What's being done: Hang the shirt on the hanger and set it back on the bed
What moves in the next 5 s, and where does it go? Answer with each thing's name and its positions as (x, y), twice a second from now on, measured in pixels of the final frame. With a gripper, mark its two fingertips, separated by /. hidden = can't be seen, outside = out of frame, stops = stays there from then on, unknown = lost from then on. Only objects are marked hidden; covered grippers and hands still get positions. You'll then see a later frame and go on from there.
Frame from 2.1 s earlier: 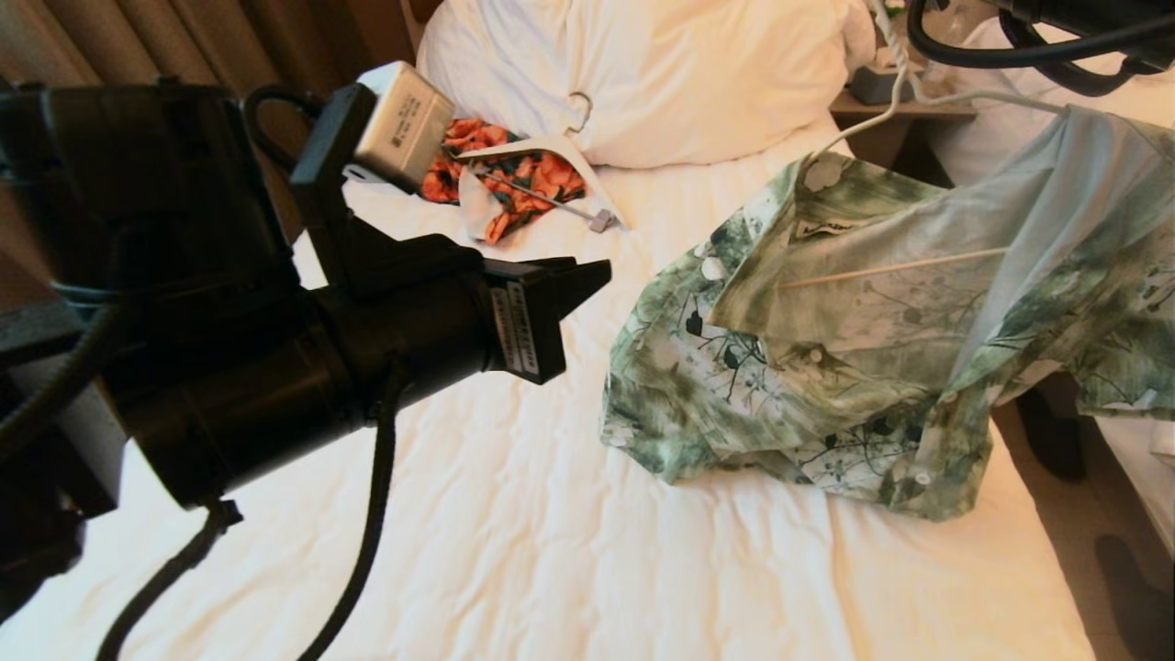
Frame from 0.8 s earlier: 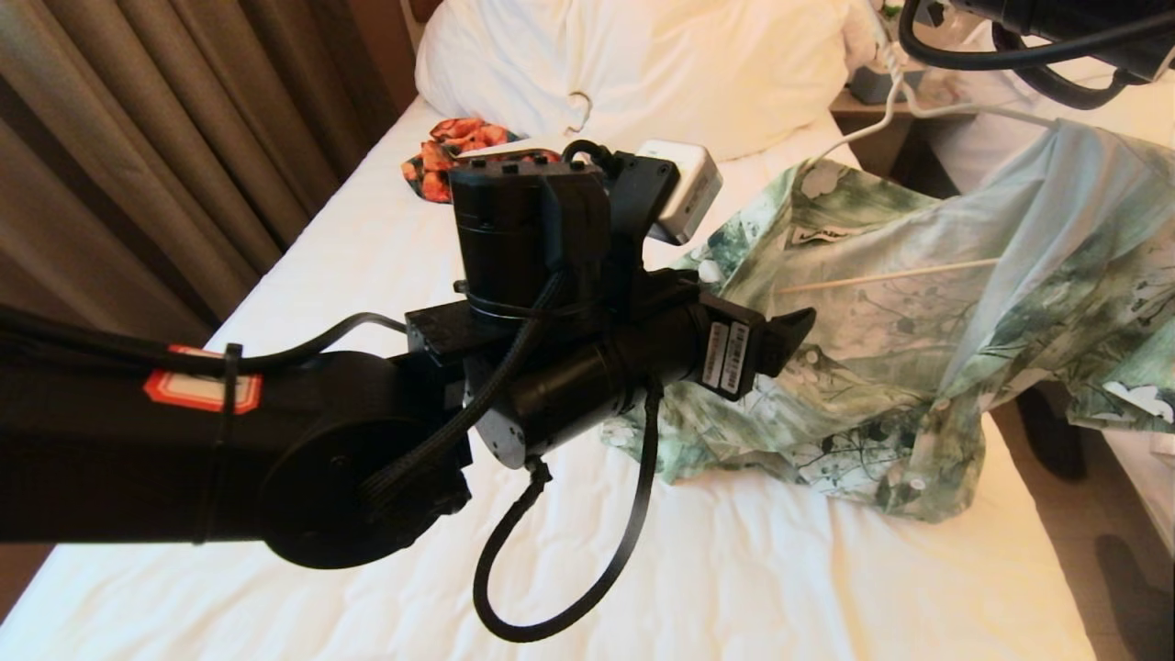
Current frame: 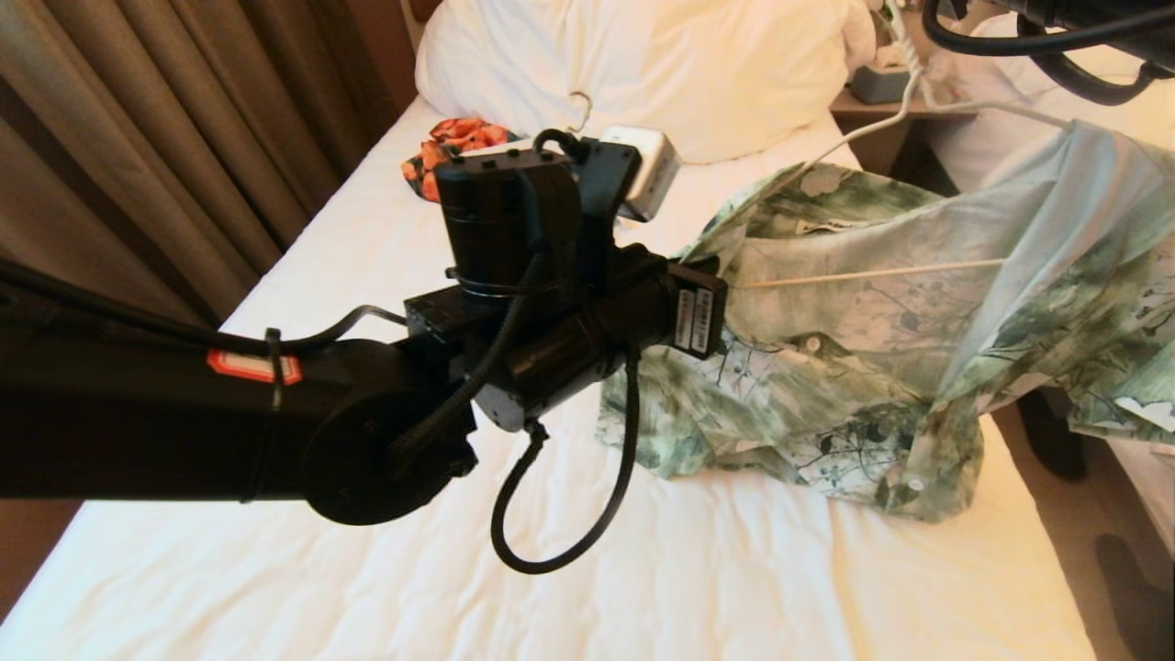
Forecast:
green floral shirt: (903, 330) (907, 310) (913, 305) (933, 302) (936, 307) (947, 306) (958, 305) (956, 314) (953, 322) (949, 333) (914, 372)
cream wire hanger: (933, 187) (940, 187) (951, 184) (941, 193) (929, 195) (923, 198) (918, 202) (884, 213) (850, 223) (818, 232) (807, 220)
robot's left gripper: (712, 264)/(715, 265) (622, 272)/(624, 273) (626, 288)/(628, 288) (709, 327)/(711, 328) (707, 369)/(725, 378) (666, 374)/(737, 412) (774, 365)/(778, 367) (865, 318)/(867, 319) (876, 339)/(879, 340) (821, 370)/(823, 371) (747, 363)/(749, 364)

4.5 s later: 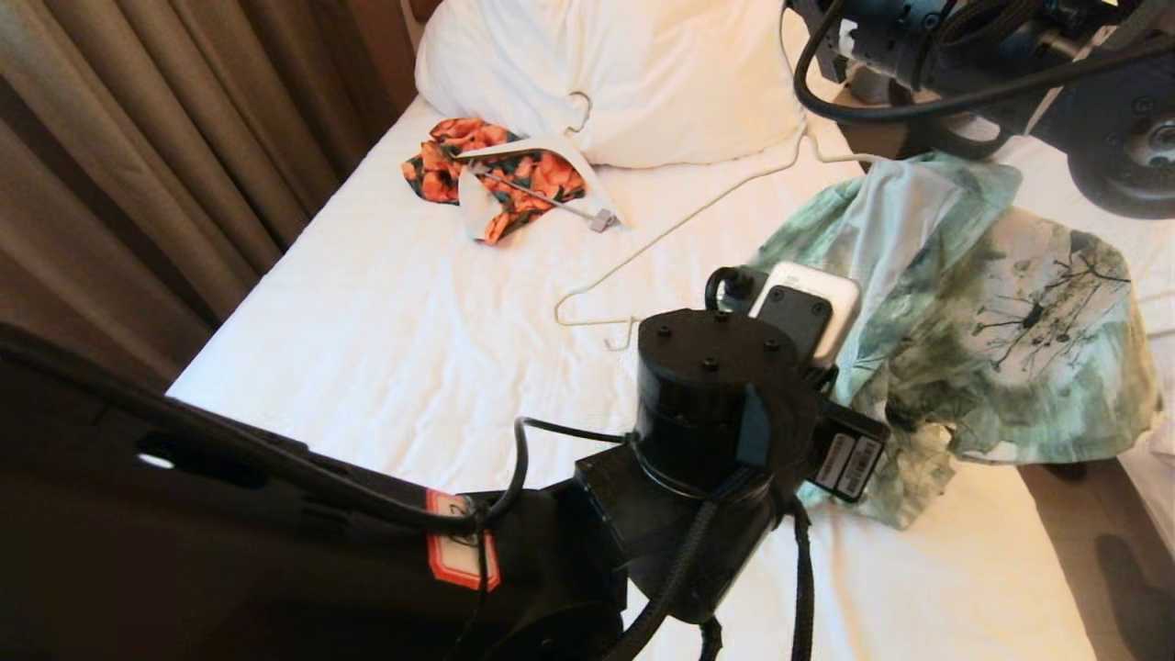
green floral shirt: (951, 330) (916, 369) (881, 408) (848, 444) stops
cream wire hanger: (819, 233) (808, 221) (796, 209) (789, 201) (846, 236) (897, 269) (856, 290) (816, 310) (799, 327) (781, 344) (762, 358)
robot's left gripper: (828, 368)/(830, 369) (750, 362)/(753, 363) (695, 374)/(697, 375) (619, 402)/(621, 403) (494, 377)/(496, 378) (370, 384)/(372, 385) (265, 359)/(268, 359) (103, 325)/(106, 325) (41, 410)/(44, 410) (2, 498)/(6, 498) outside
robot's right gripper: outside outside outside outside outside (769, 11)/(773, 15) (745, 42)/(748, 46) (685, 124)/(689, 127) (671, 154)/(675, 156) (667, 204)/(670, 205) (664, 224)/(676, 228)

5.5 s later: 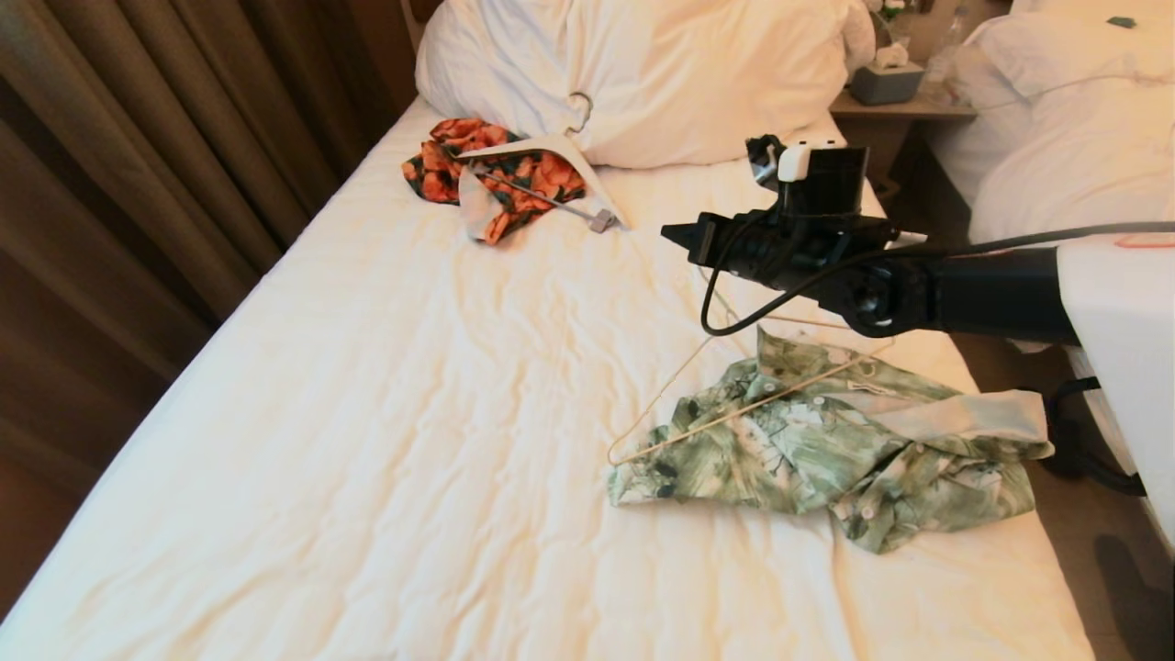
robot's right gripper: (661, 231)/(706, 242) (681, 271)/(749, 273) (713, 288)/(746, 288) (790, 293)/(792, 293) (970, 322)/(973, 322) outside outside outside outside outside outside

